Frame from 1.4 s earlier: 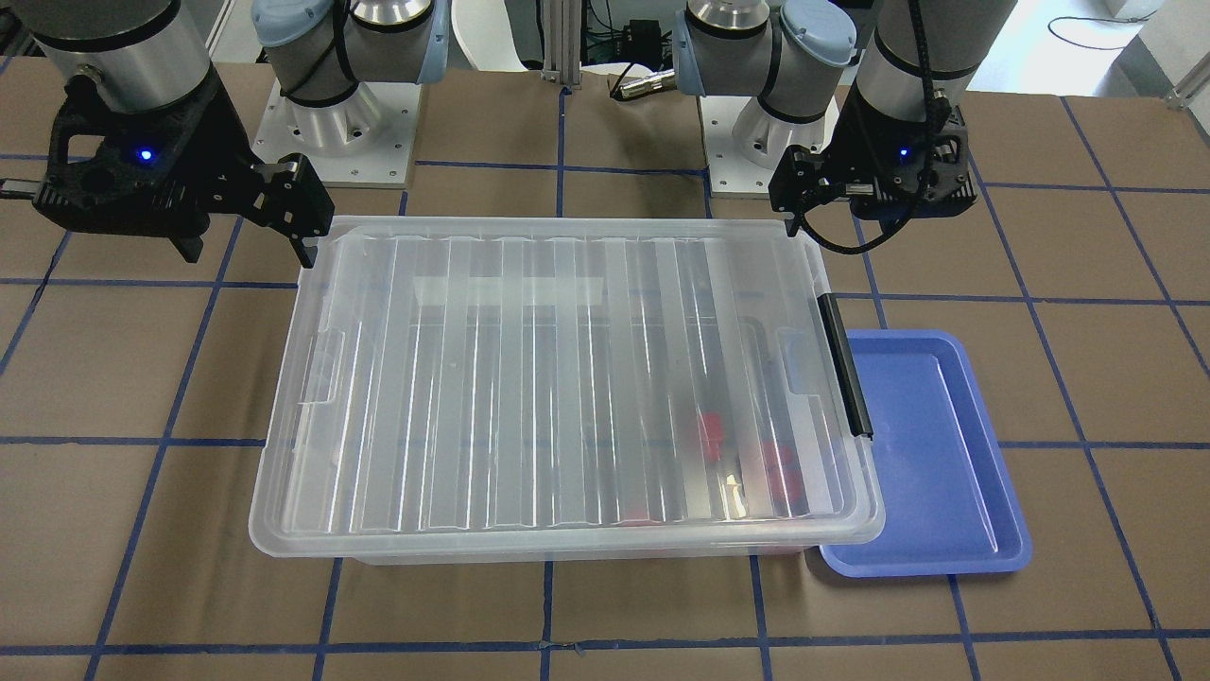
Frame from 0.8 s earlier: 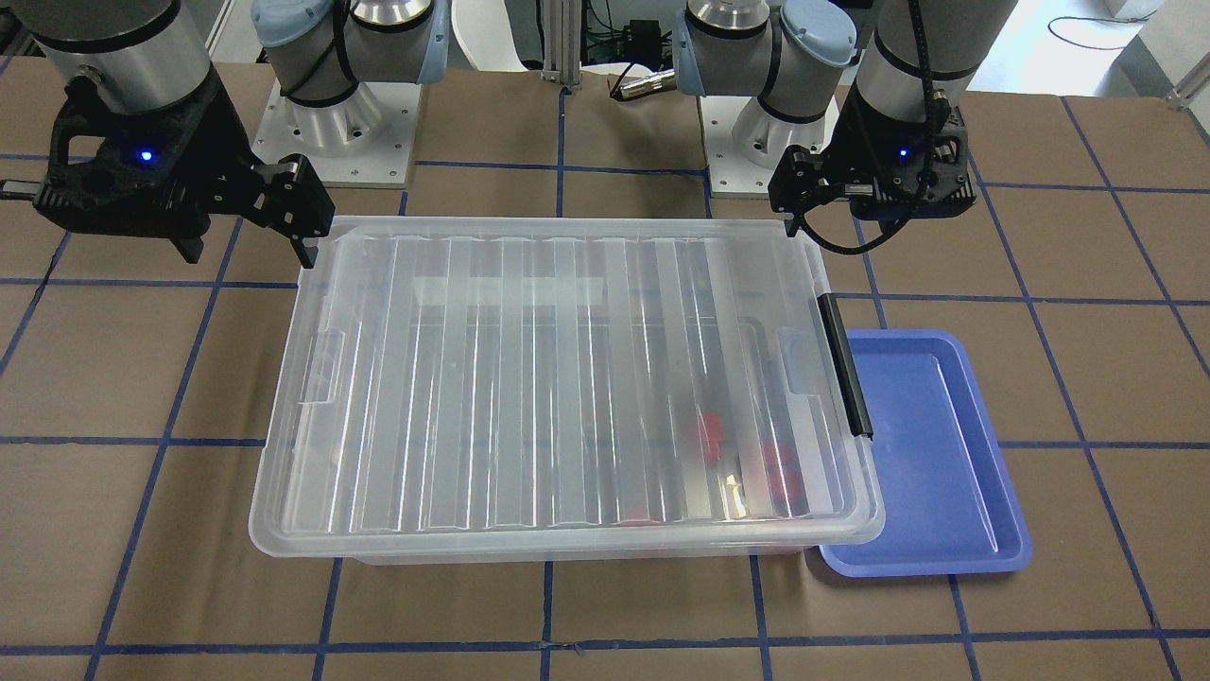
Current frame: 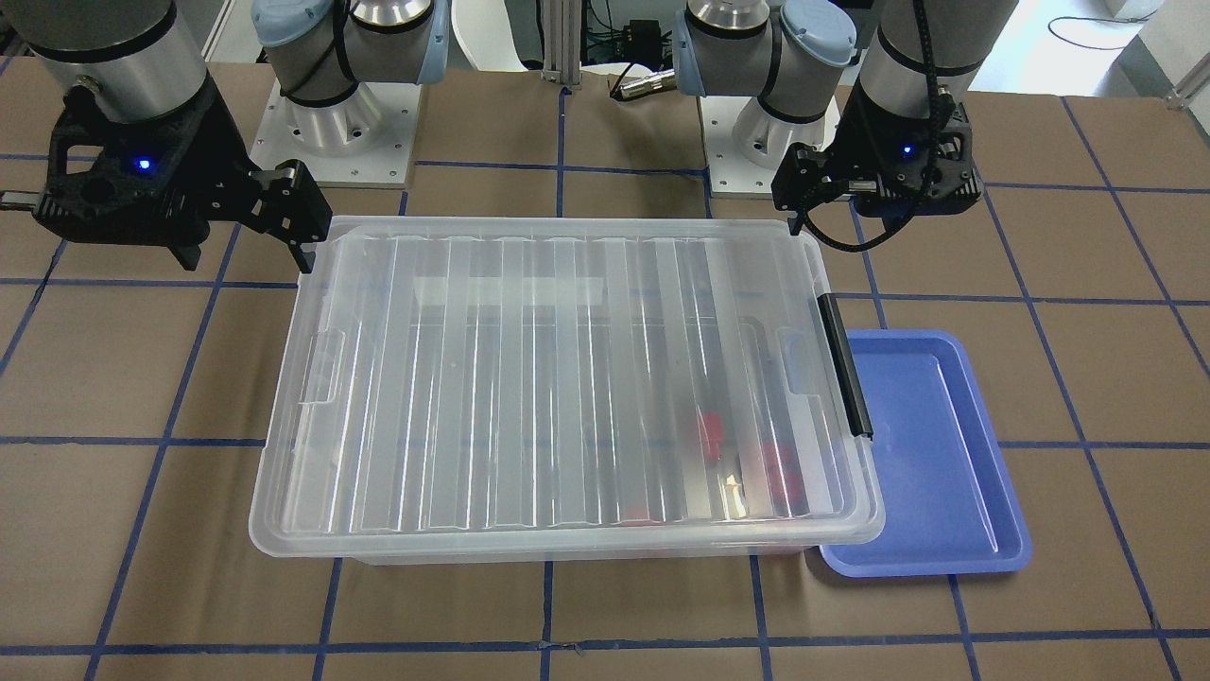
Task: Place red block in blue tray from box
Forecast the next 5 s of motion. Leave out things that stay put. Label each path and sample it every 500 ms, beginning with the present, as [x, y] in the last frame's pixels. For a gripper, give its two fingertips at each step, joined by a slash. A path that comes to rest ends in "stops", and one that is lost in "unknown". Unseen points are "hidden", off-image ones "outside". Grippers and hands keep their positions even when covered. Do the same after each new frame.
clear plastic box lid: [563, 380] [563, 380] [563, 380] [544, 380] [461, 378] [422, 379] [382, 380] [355, 380] stops
robot's left gripper: [880, 230]/[795, 234] [881, 227]/[796, 231] [883, 225]/[797, 230] [885, 226]/[800, 231] [878, 228]/[793, 231] [859, 231]/[776, 231] [854, 264]/[772, 265] [815, 309]/[734, 311] [797, 350]/[723, 351] [776, 378]/[716, 378] [763, 401]/[706, 402]
robot's right gripper: [307, 265]/[201, 262] [307, 321]/[213, 321] [320, 367]/[235, 366] [295, 374]/[211, 374] [214, 377]/[128, 381] [153, 372]/[65, 374] [107, 363]/[18, 364] [98, 358]/[8, 360] [106, 357]/[18, 362] stops

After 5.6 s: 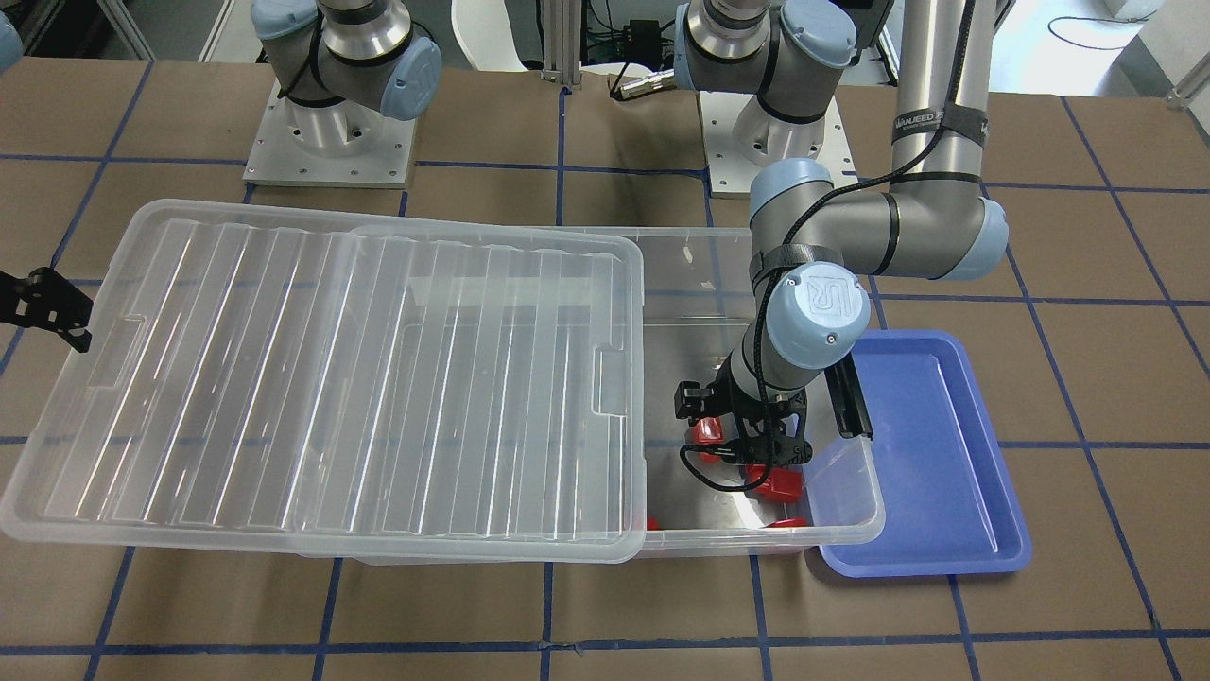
red block: [709, 437] [712, 440] [714, 444] [727, 440] [776, 410] [893, 405] [997, 410] [954, 445] [930, 447] [911, 447] [902, 443]
robot's left gripper: [751, 416]/[697, 417] [741, 423]/[688, 424] [732, 431]/[691, 432] [731, 433]/[706, 434] [771, 408]/[743, 409] [934, 388]/[902, 390] [1008, 408]/[979, 407] [951, 435]/[926, 434] [926, 438]/[902, 436] [915, 435]/[892, 434] [919, 437]/[884, 435]
robot's right gripper: [87, 348]/outside [15, 283]/outside [84, 240]/outside [250, 255]/[140, 250] [274, 266]/[166, 259] [275, 267]/[167, 261] [256, 271]/[146, 265] [204, 267]/[94, 259] [123, 269]/[7, 266] outside [5, 339]/outside

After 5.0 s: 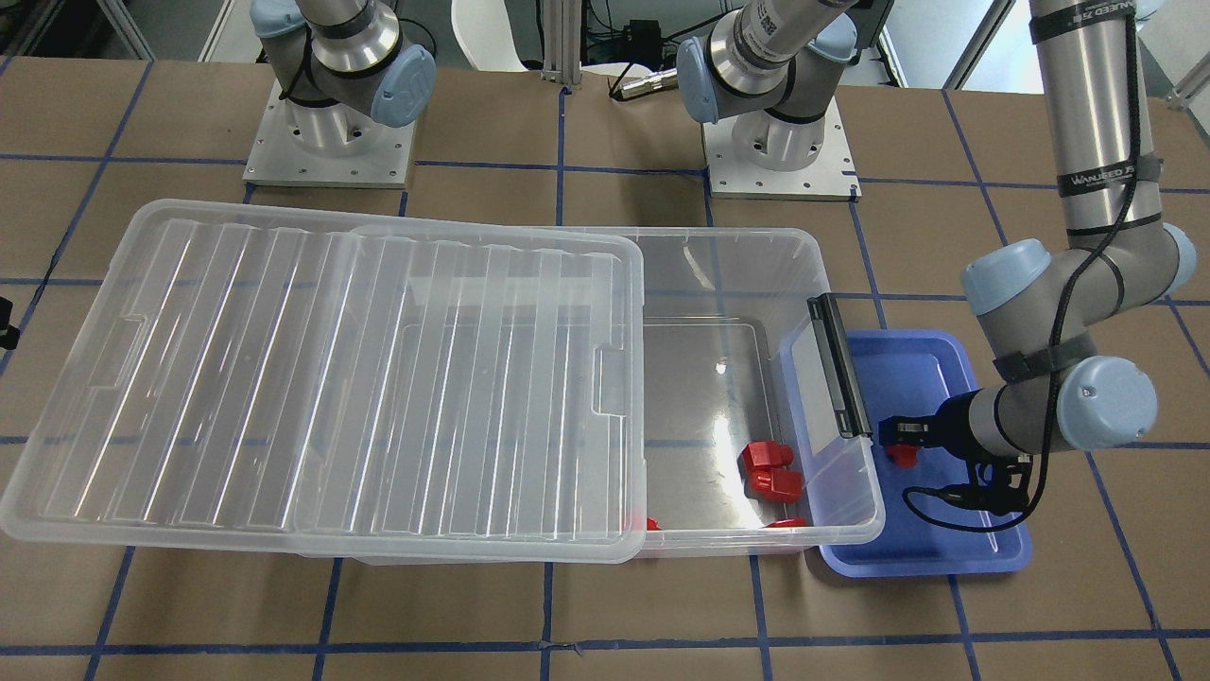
clear plastic box lid: [355, 380] [375, 382] [395, 385] [418, 388] [449, 391] [486, 395] [523, 399] stops
robot's left gripper: [920, 437]/[884, 435] [955, 435]/[890, 432] [998, 390]/[923, 385] [946, 302]/[857, 298] [860, 241]/[775, 240] [860, 225]/[775, 221] [856, 220]/[771, 215] [858, 218]/[774, 212] stops
robot's right gripper: [6, 339]/outside [56, 349]/outside [97, 357]/[12, 367] [144, 375]/[56, 387] [188, 386]/[100, 402] [228, 392]/[140, 410] [249, 394]/[160, 412] [230, 402]/[135, 419] [147, 335]/[29, 349] [219, 258]/[102, 263] [301, 256]/[190, 260]

